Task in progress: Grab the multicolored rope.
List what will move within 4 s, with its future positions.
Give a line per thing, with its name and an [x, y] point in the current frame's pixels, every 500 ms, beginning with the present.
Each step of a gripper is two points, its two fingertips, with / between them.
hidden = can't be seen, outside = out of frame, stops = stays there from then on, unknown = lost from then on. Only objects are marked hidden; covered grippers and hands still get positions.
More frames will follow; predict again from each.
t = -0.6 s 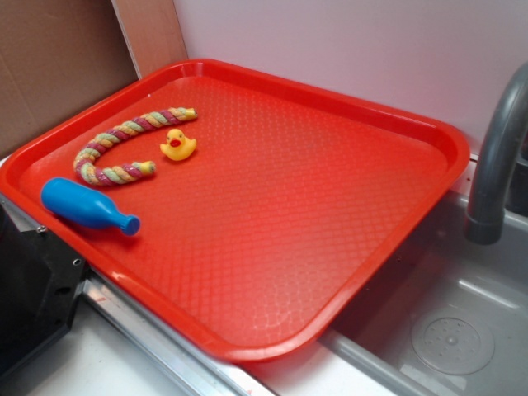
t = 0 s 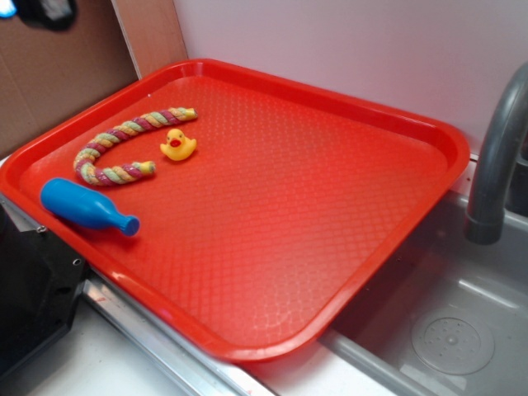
multicolored rope: [122, 146] [122, 146] [122, 146] [126, 148] [138, 148] [138, 145] [135, 123] [144, 73] [144, 51]
blue plastic bottle: [85, 206] [85, 206] [85, 206] [87, 205] [87, 205] [89, 208] [114, 194] [160, 161] [161, 160]
robot's right gripper: [5, 12]/[52, 22] [37, 91]/[90, 88] [37, 153]/[94, 149] [69, 171]/[123, 168] [93, 174]/[129, 174] [100, 188]/[123, 190] [105, 114]/[126, 117] [108, 54]/[127, 59] [108, 33]/[126, 38]

